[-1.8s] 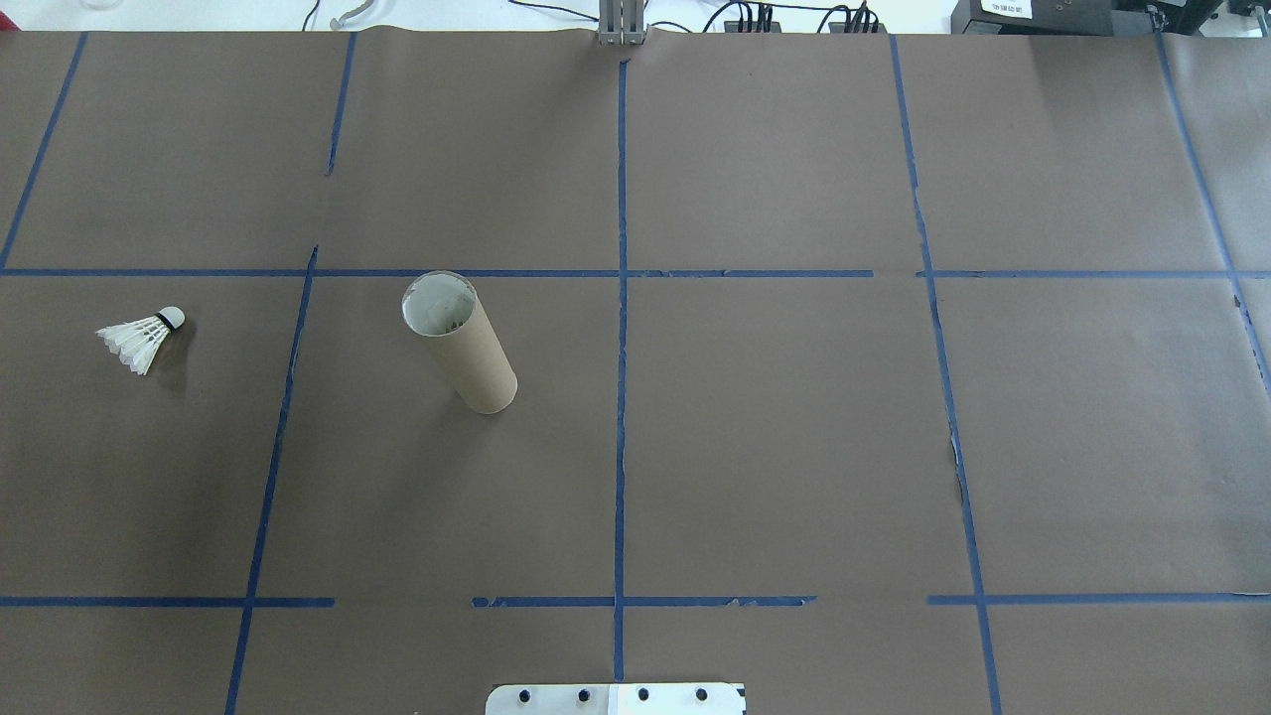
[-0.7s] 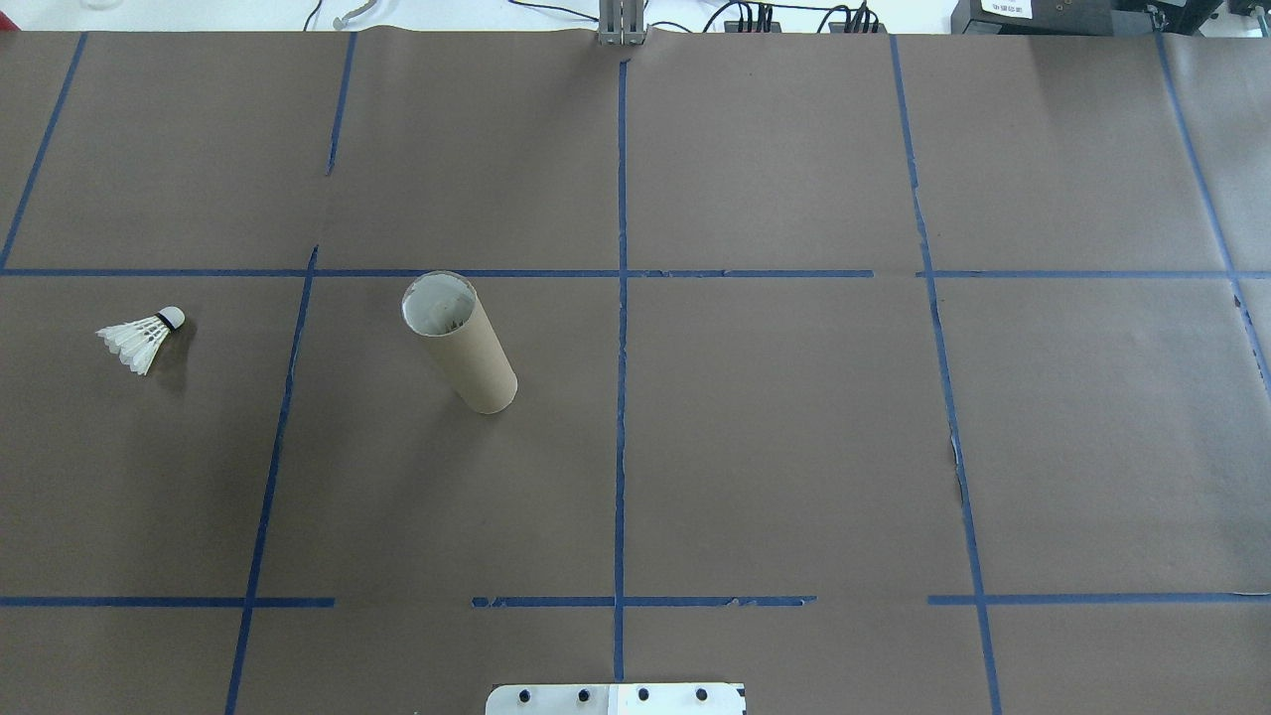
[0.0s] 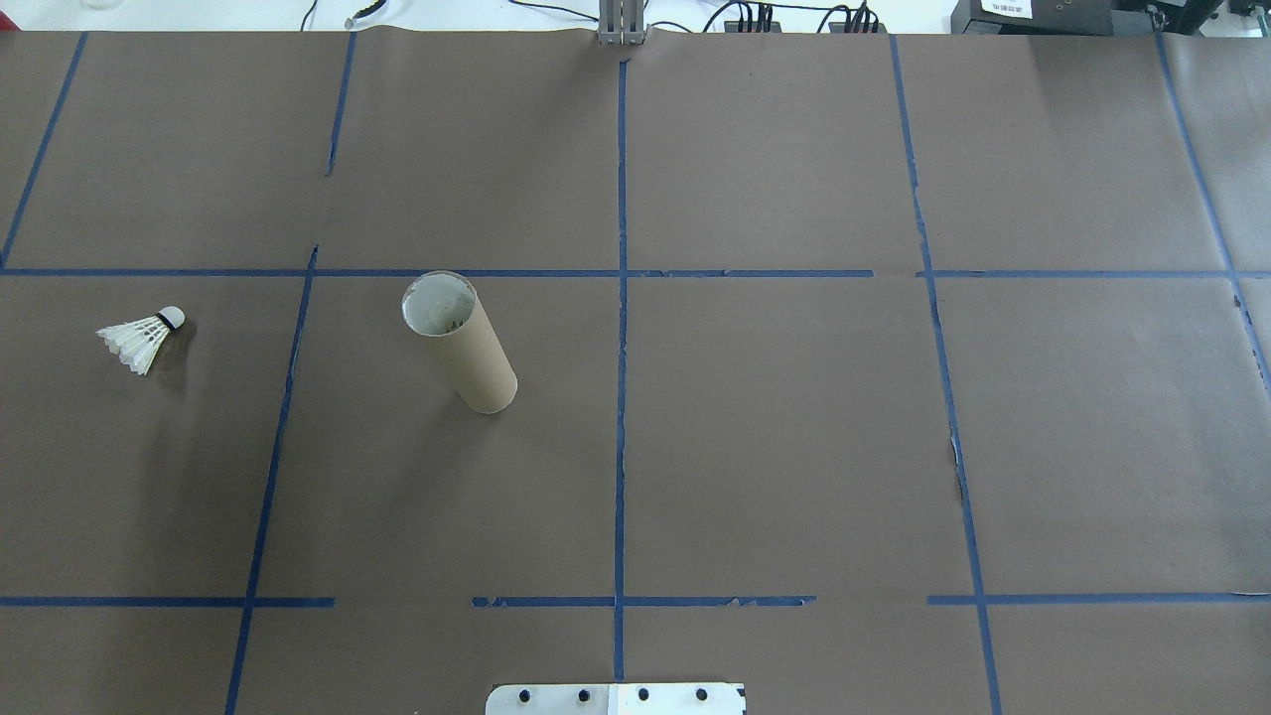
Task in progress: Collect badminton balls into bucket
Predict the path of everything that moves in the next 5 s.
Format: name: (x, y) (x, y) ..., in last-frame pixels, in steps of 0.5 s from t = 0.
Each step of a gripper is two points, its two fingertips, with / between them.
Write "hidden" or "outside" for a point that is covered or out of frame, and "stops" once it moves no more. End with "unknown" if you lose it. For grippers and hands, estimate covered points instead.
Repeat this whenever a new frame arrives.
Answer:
white feather shuttlecock: (141, 338) (141, 338) (141, 338) (141, 338) (141, 338) (141, 338) (143, 334) (151, 339) (147, 331) (121, 307) (127, 257)
black two-finger gripper: outside (25, 279)/(5, 321) (71, 286)/(33, 329) (115, 297)/(71, 343) (140, 302)/(99, 351) (153, 307)/(114, 348) (153, 318)/(136, 329) (159, 324)/(149, 330) (158, 314)/(151, 321) (136, 291)/(132, 298) (150, 243)/(147, 251)

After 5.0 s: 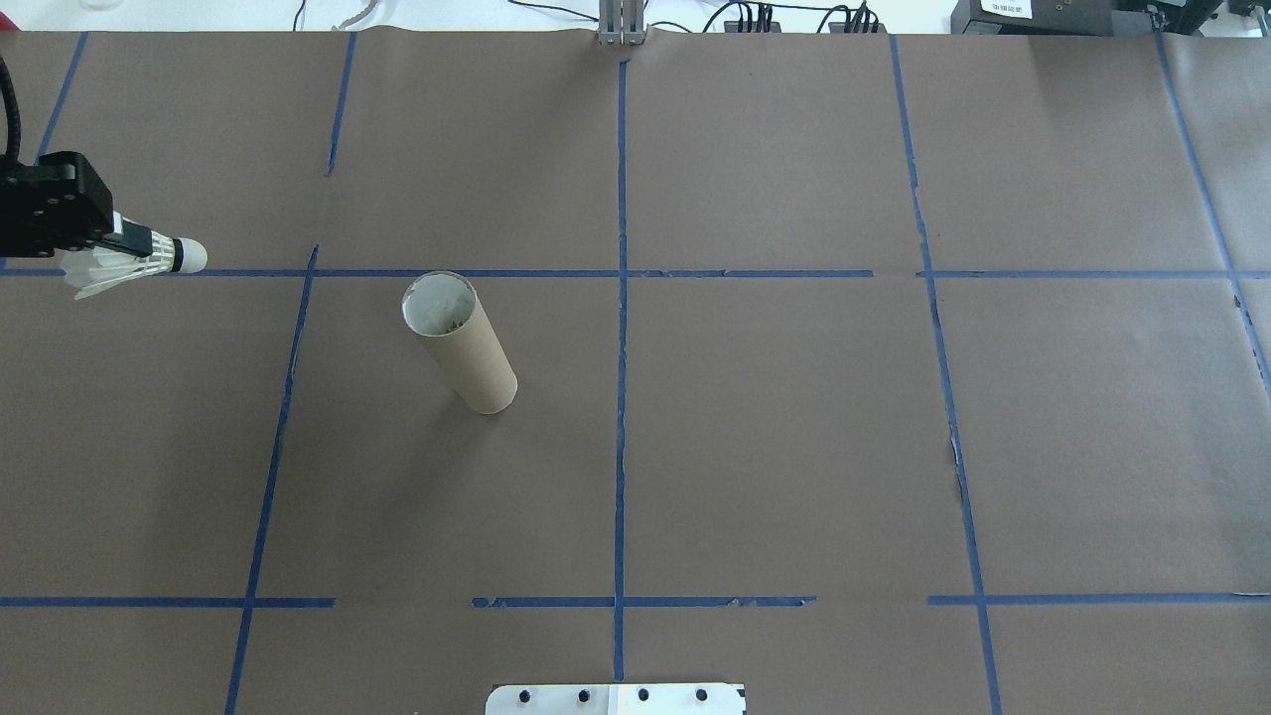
white feather shuttlecock: (127, 256) (213, 259) (290, 254) (350, 249) (396, 258) (431, 294) (436, 301) stops
black two-finger gripper: (151, 242)/(147, 250) (251, 248)/(245, 256) (338, 249)/(332, 257) (395, 250)/(390, 258) (427, 260)/(421, 268) (447, 294)/(439, 300) (463, 280)/(423, 291) (450, 243)/(402, 252) (342, 150)/(293, 157) (167, 56)/(119, 64) outside

